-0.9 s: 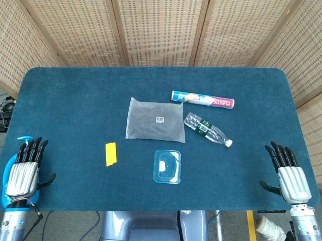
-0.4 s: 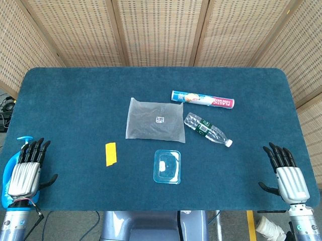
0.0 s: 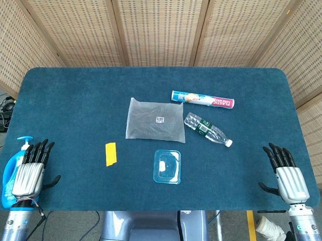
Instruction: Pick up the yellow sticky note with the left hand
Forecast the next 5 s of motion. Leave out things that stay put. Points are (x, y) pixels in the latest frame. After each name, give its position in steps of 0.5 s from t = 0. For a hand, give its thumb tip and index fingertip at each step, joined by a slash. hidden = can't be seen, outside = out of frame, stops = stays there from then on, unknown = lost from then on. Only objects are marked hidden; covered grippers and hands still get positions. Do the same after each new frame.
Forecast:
left robot hand: (60, 176)/(54, 143) (78, 174)/(76, 142) (94, 168)/(96, 137) (106, 166)/(109, 137) (110, 167)/(114, 138) (110, 166)/(114, 138) (107, 161)/(112, 135) (107, 155)/(111, 134) (103, 166)/(105, 140) (105, 167)/(108, 142) (107, 166)/(110, 145)

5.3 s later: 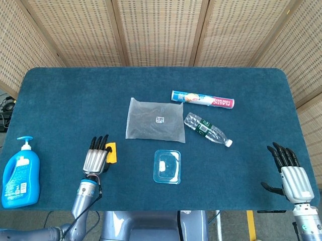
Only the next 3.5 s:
yellow sticky note: (111, 153) (111, 153) (111, 153) (111, 151) (111, 149) (107, 136) (107, 127) (113, 137)
left robot hand: (109, 164)/(111, 149) (109, 164)/(110, 156) (109, 163)/(110, 159) (109, 159)/(109, 157) (108, 152)/(108, 149) (103, 136)/(102, 134) (100, 131)/(99, 129) (105, 140)/(104, 138)

